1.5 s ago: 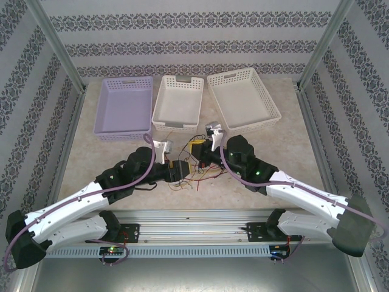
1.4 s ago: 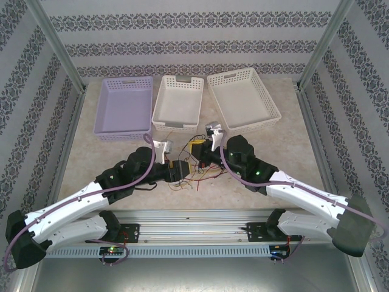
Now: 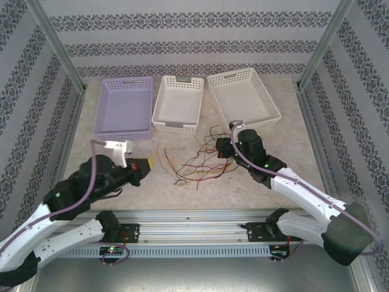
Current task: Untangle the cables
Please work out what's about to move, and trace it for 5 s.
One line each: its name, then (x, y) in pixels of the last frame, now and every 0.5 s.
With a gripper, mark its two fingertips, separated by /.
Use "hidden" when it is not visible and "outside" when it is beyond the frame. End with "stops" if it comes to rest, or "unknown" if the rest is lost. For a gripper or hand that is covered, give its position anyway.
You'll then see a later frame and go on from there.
yellow cable: (165, 162) (123, 146) (99, 127) (98, 85) (126, 75) (132, 82) (121, 71) (121, 72) (121, 74) (125, 91) (132, 108)
black cable: (205, 154) (221, 155) (238, 158) (235, 155) (227, 151) (224, 151) (222, 151) (219, 152) (215, 153) (214, 153) (215, 149)
black cable: (195, 162) (208, 159) (222, 161) (222, 160) (220, 159) (220, 158) (219, 158) (216, 159) (213, 160) (212, 160) (211, 157)
robot's left gripper: (152, 160)/(153, 160) (95, 146)/(95, 146) (78, 110)/(78, 110) (62, 58)/(62, 58) (112, 29)/(112, 29) (99, 22)/(99, 22) (97, 26)/(97, 26) (101, 27)/(101, 27) outside (102, 30)/(103, 29) (120, 82)/(123, 82)
robot's right gripper: (216, 140)/(216, 140) (248, 143)/(248, 143) (259, 153)/(259, 153) (250, 150)/(250, 150) (235, 140)/(235, 140) (233, 140)/(233, 140) (225, 144)/(225, 144) (222, 144)/(222, 144) (217, 145)/(217, 145) (216, 145)/(216, 145) (217, 136)/(217, 136)

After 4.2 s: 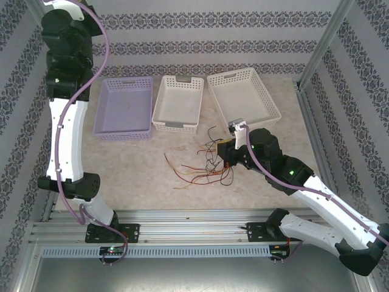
yellow cable: (120, 75) (129, 105) (134, 111) (132, 113) stops
black cable: (214, 153) (215, 153) (215, 145) (219, 134) (203, 139) (200, 150) (195, 150) (194, 151) (193, 151) (200, 153) (224, 154)
black cable: (212, 160) (212, 160) (210, 155) (207, 146) (193, 148) (191, 161) (188, 162) (186, 162) (185, 162) (183, 159) (164, 152)
robot's left gripper: (76, 0)/(76, 0) (111, 48)/(111, 48) (121, 93)/(123, 92) (112, 104)/(126, 97) (135, 119)/(151, 111) (166, 130)/(178, 127) (176, 141)/(184, 145) (178, 140)/(185, 145) (181, 143)/(184, 146) (177, 145)/(177, 145) (150, 134)/(151, 134)
robot's right gripper: (216, 145)/(216, 145) (216, 145)/(216, 145) (218, 131)/(218, 131) (215, 111)/(215, 111) (197, 119)/(197, 119) (193, 133)/(193, 133) (190, 134)/(190, 134) (189, 136)/(189, 136) (186, 136)/(186, 136) (191, 145)/(191, 145) (223, 141)/(223, 141)

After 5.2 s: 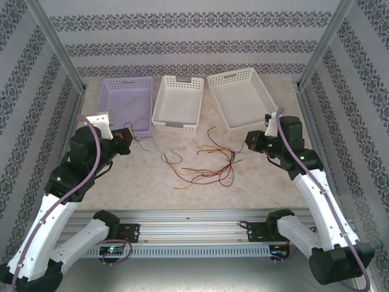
black cable: (237, 155) (240, 121) (205, 106) (182, 98) (183, 102) (183, 109) stops
black cable: (154, 148) (148, 159) (146, 162) (145, 163) (145, 164) (145, 164) (148, 154) (150, 119) (156, 85) (179, 82) (179, 94)
robot's left gripper: (129, 130)/(130, 130) (121, 140)/(121, 140) (121, 147)/(121, 147) (120, 149)/(120, 149) (120, 149)/(120, 149) (120, 149)/(120, 149) (124, 139)/(124, 139) (121, 74)/(121, 74) (140, 24)/(140, 24) (167, 27)/(167, 27) (173, 52)/(173, 52)
robot's right gripper: (246, 137)/(246, 137) (249, 96)/(249, 96) (210, 54)/(210, 54) (179, 66)/(179, 66) (183, 78)/(183, 78) (180, 90)/(186, 91) (183, 84)/(195, 83) (212, 115)/(228, 113) (214, 139)/(230, 135) (220, 156)/(236, 150) (221, 170)/(237, 165)

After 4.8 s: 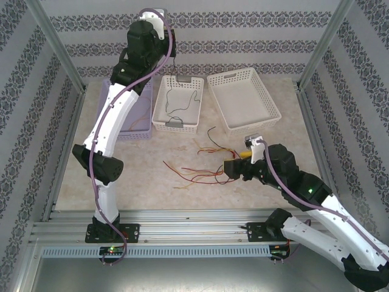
black cable: (171, 88) (187, 101) (182, 114) stops
black cable: (222, 159) (222, 159) (222, 159) (222, 159) (221, 158) (215, 153) (210, 149) (209, 148) (208, 148) (204, 147) (200, 146)
red cable: (215, 166) (215, 166) (215, 166) (215, 166) (213, 165) (208, 160) (203, 156) (200, 156) (197, 156) (195, 155) (193, 156)
red cable: (205, 176) (205, 176) (205, 176) (205, 176) (205, 175) (202, 171) (200, 168) (198, 168) (197, 168) stops
red cable: (215, 163) (215, 163) (215, 163) (215, 163) (214, 162) (211, 159) (208, 157) (205, 156) stops
yellow cable: (209, 169) (209, 169) (209, 169) (209, 169) (208, 168) (204, 165) (200, 163) (197, 163) (195, 163) stops
yellow cable: (207, 163) (207, 163) (207, 163) (207, 163) (206, 162) (202, 158) (199, 155) (196, 155) (194, 155) (192, 155) (190, 156)
robot's left gripper: (169, 30)/(169, 30) (176, 70)/(176, 70) (173, 89)/(184, 89) (167, 95)/(187, 95) (157, 139)/(177, 139) (166, 158)/(185, 159) (182, 173)/(200, 174) (180, 171)/(195, 173) (182, 168)/(193, 170) (186, 168)/(190, 168) (178, 170)/(189, 173)
robot's right gripper: (224, 161)/(239, 155) (218, 170)/(234, 167) (222, 169)/(237, 171) (221, 169)/(234, 172) (215, 173)/(222, 174) (214, 168)/(214, 168) (213, 163)/(213, 163) (208, 163)/(208, 163) (206, 164)/(206, 164) stops

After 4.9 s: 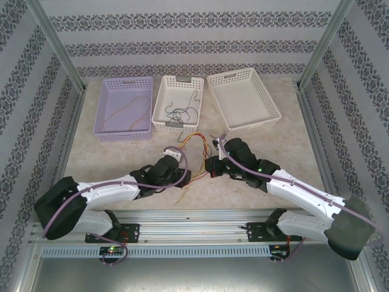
black cable: (201, 146) (197, 145) (193, 144) (186, 147) (196, 155) (213, 158) (228, 159) (230, 162) (226, 165) (223, 167) (223, 169)
red cable: (194, 156) (190, 155) (187, 155) (183, 156) (183, 159) (170, 156) (147, 146) (120, 127) (168, 103) (226, 69) (232, 83)
red cable: (195, 169) (193, 170) (191, 171) (189, 172) (192, 177) (195, 178) (197, 178) (199, 180) (197, 181) stops
red cable: (204, 157) (203, 157) (201, 157) (200, 157) (207, 159) (226, 156) (245, 153) (245, 156) (238, 159) (234, 160) (234, 164)
yellow cable: (193, 163) (191, 163) (189, 163) (186, 163) (183, 165) (197, 157) (216, 149) (220, 153) (215, 154) (212, 156) (212, 158)
yellow cable: (191, 156) (188, 157) (186, 158) (182, 160) (183, 162) (198, 155) (216, 148) (219, 151) (216, 152) (213, 154) (213, 155)
robot's left gripper: (180, 171)/(189, 173) (179, 171)/(192, 176) (183, 174)/(194, 179) (189, 174)/(192, 176) (182, 171)/(182, 171) (159, 161)/(159, 161) (120, 151)/(120, 151) (116, 143)/(116, 143) (167, 101)/(167, 101) (226, 73)/(226, 73) (236, 92)/(237, 92)
robot's right gripper: (204, 163)/(204, 163) (204, 163)/(204, 163) (199, 163)/(200, 163) (196, 166)/(196, 166) (212, 154)/(212, 154) (239, 149)/(239, 149) (256, 153)/(256, 153) (255, 158)/(255, 158) (242, 164)/(242, 164) (245, 162)/(245, 162) (244, 168)/(244, 168)

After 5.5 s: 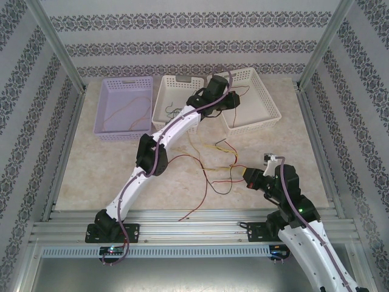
black cable: (222, 170) (222, 171) (223, 168) (225, 166) (227, 165) (229, 165) (229, 165) (229, 165) (229, 166) (228, 169) (227, 172)
red cable: (239, 97) (256, 93) (252, 98) (248, 102) stops
red cable: (194, 182) (194, 182) (194, 182) (194, 182) (194, 182) (194, 182) (194, 182) (191, 182) (195, 171) (218, 130) (239, 95)
red cable: (233, 167) (234, 167) (234, 162) (236, 158) (241, 156) (243, 156) (243, 156) (243, 155) (243, 157) (242, 163) (240, 168)
yellow cable: (212, 159) (213, 159) (212, 157) (214, 155) (218, 155) (220, 155) (220, 155) (220, 155) (220, 155) (220, 158) (219, 161)
yellow cable: (213, 157) (213, 157) (213, 154) (214, 153) (218, 153) (220, 153) (220, 153) (220, 153) (220, 153) (220, 156) (219, 158)
robot's left gripper: (236, 100)/(237, 100) (229, 100)/(242, 99) (197, 108)/(213, 109) (189, 167)/(203, 169) (195, 186)/(210, 191) (200, 190)/(210, 194) (200, 190)/(206, 193) (201, 191)/(201, 191) (194, 183)/(194, 183) (208, 140)/(208, 140) (243, 88)/(243, 88)
robot's right gripper: (243, 170)/(243, 170) (244, 170)/(244, 170) (242, 165)/(242, 165) (248, 160)/(248, 160) (252, 158)/(252, 158) (252, 158)/(252, 158) (252, 158)/(252, 158) (253, 158)/(253, 158) (253, 160)/(253, 160) (251, 168)/(251, 168) (250, 171)/(250, 171)

